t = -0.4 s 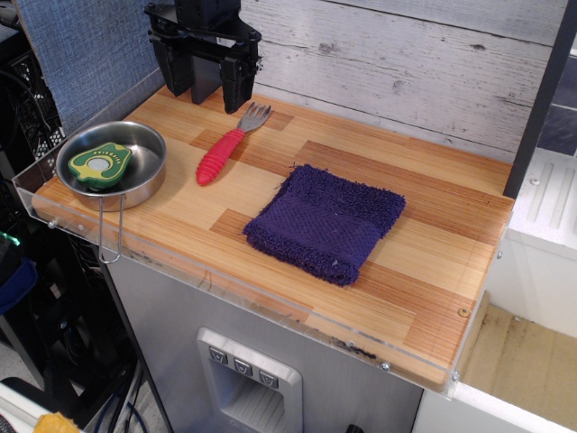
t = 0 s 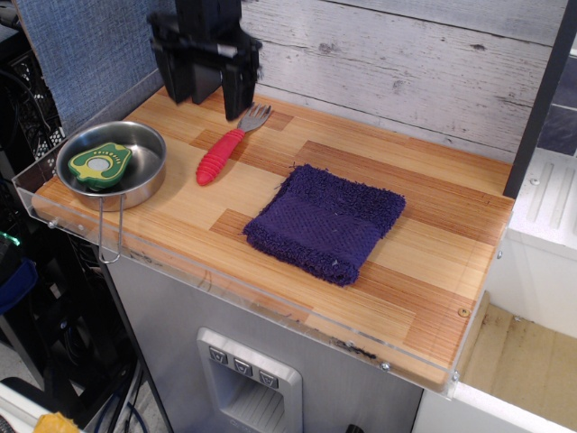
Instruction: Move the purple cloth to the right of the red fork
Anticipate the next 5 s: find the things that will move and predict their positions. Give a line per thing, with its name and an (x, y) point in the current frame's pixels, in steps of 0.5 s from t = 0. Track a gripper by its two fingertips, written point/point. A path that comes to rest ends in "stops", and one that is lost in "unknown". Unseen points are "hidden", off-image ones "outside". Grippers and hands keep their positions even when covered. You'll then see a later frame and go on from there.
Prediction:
purple cloth: (325, 223) (325, 223) (325, 223) (325, 223) (325, 224) (328, 222) (341, 209) (353, 195) (366, 182) (365, 183) (365, 177)
black robot gripper: (179, 103)/(232, 120) (218, 135)/(274, 154) (258, 167)/(316, 188) (298, 198)/(358, 222) (308, 212)/(365, 236) (313, 216)/(367, 241) (326, 204)/(380, 227) (339, 192)/(393, 213) (352, 180)/(406, 198) (351, 180)/(405, 200) (351, 171)/(404, 193)

